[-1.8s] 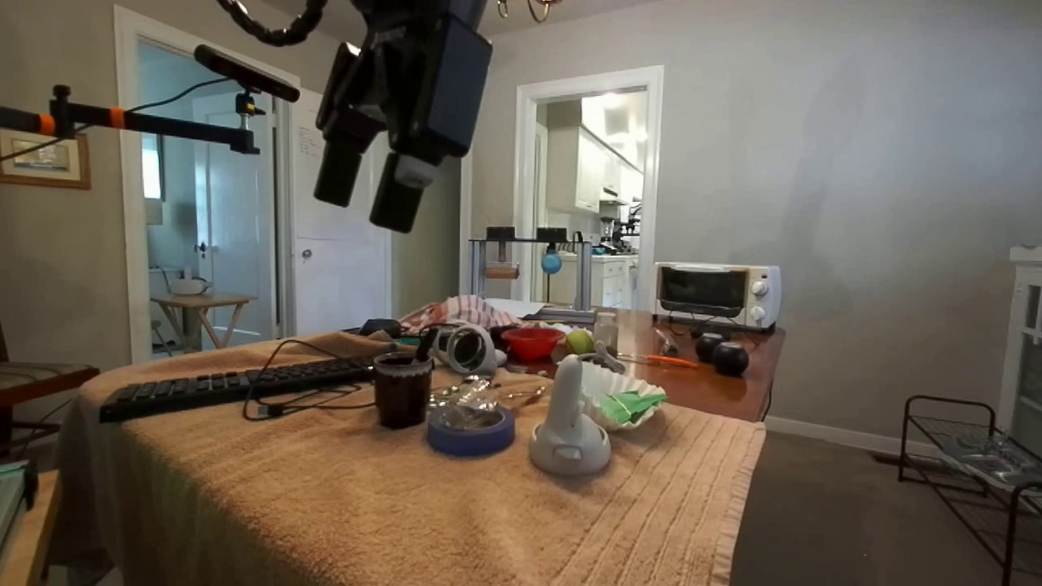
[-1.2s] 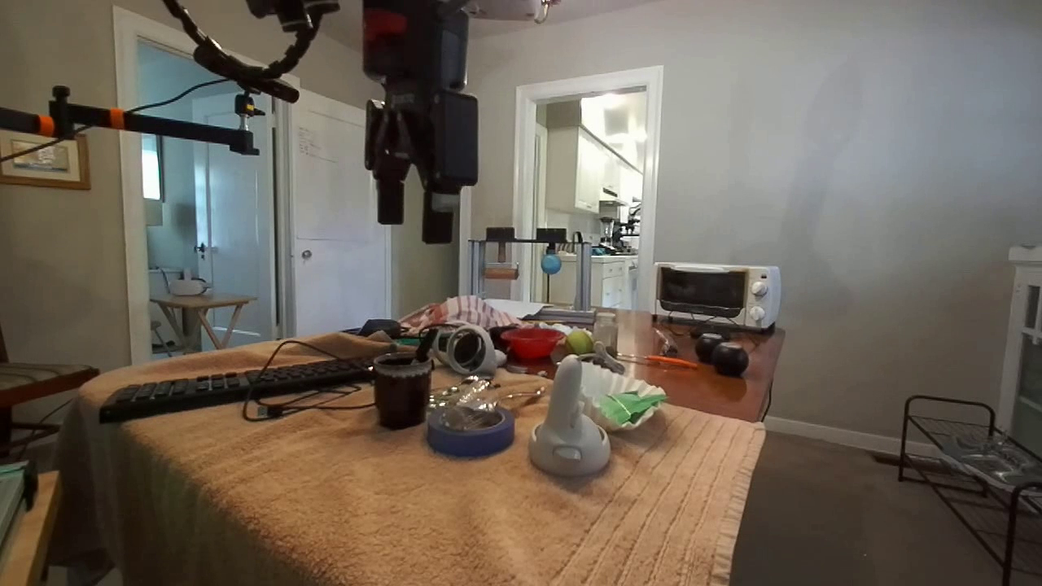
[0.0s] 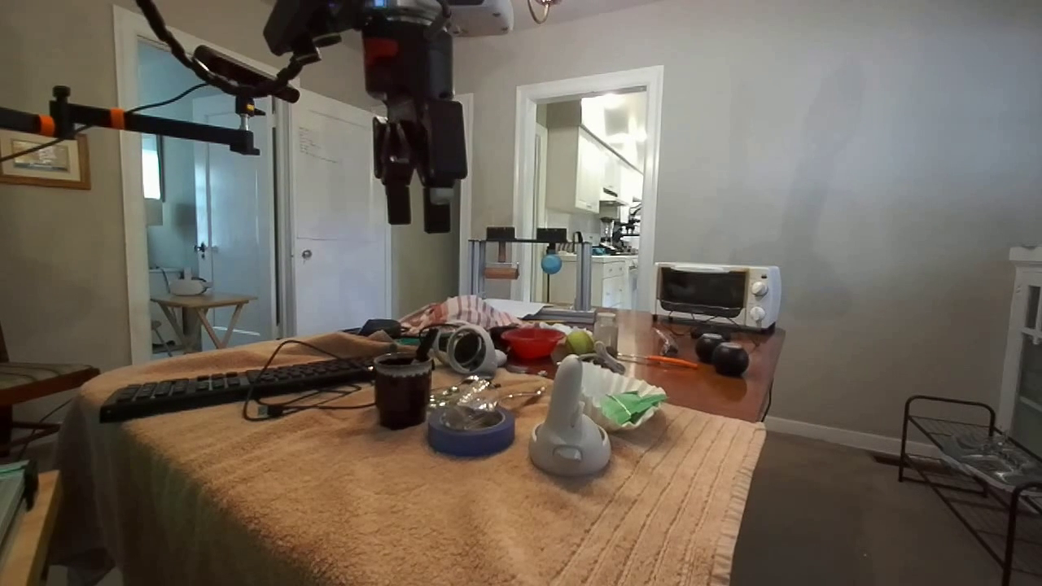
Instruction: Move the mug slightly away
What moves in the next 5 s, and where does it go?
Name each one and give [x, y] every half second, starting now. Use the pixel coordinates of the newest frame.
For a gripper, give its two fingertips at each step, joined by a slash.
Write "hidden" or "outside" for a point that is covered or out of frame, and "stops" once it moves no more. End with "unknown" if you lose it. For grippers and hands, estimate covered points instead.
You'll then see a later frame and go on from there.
dark mug: [402, 392] [402, 392] [402, 392] [402, 392] [402, 392] [400, 392] [399, 391] [399, 386] [406, 351] [407, 294] [434, 281]
black marker: [415, 365] [415, 365] [415, 365] [415, 365] [415, 365] [413, 364] [412, 363] [412, 358] [420, 323] [425, 271] [449, 260]
gripper: [438, 233]/[401, 226] [444, 289]/[412, 278] [423, 342]/[397, 325] [402, 369]/[387, 344] [402, 375]/[392, 354] [404, 383]/[396, 366] [400, 386]/[395, 374] [402, 382]/[401, 380] [403, 345]/[404, 343] [399, 270]/[401, 269] [422, 256]/[425, 255]

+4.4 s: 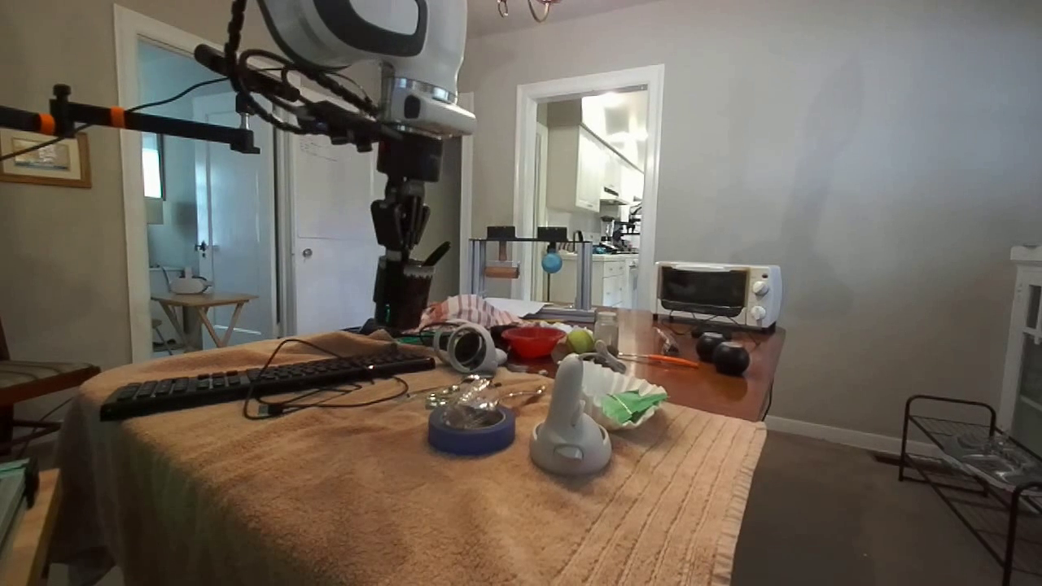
dark mug: [402, 296] [428, 283] [459, 277] [515, 314] [551, 335] [553, 349] [556, 363] [572, 373] [593, 383] [602, 378] [580, 373]
black marker: [420, 273] [444, 262] [473, 257] [527, 290] [561, 313] [564, 326] [567, 340] [584, 347] [605, 353] [613, 350] [591, 348]
gripper: [394, 281]/[396, 280] [422, 255]/[425, 254] [444, 261]/[447, 260] [498, 303]/[501, 301] [530, 323]/[534, 322] [531, 345]/[535, 344] [535, 351]/[538, 350] [559, 357]/[562, 356] [576, 363]/[579, 362] [587, 361]/[590, 360] [565, 357]/[568, 356]

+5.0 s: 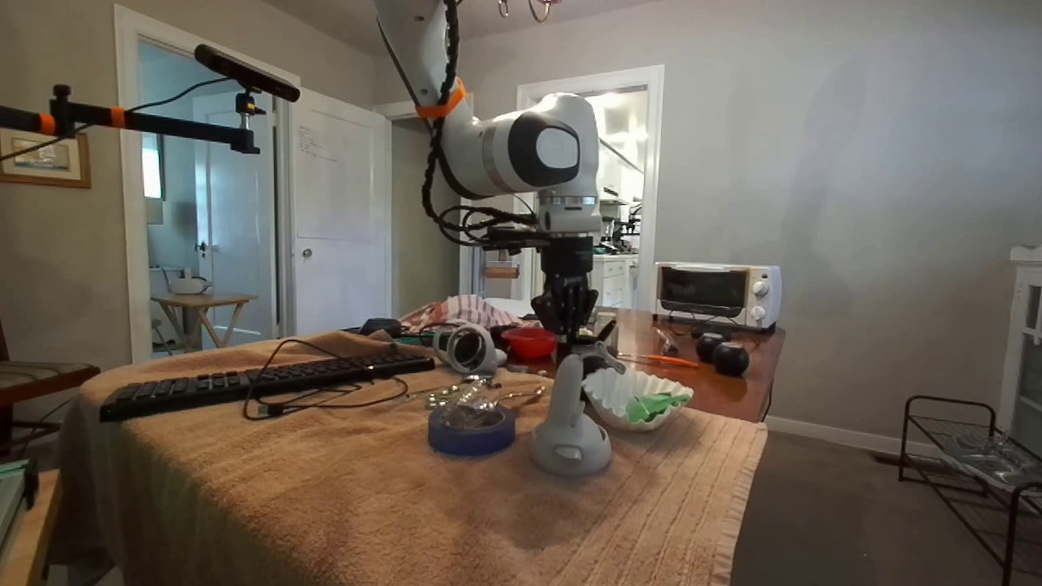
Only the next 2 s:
gripper: [565, 357]/[568, 356] [555, 362]/[558, 361] [548, 362]/[559, 358] [537, 290]/[559, 284] [561, 202]/[562, 207]

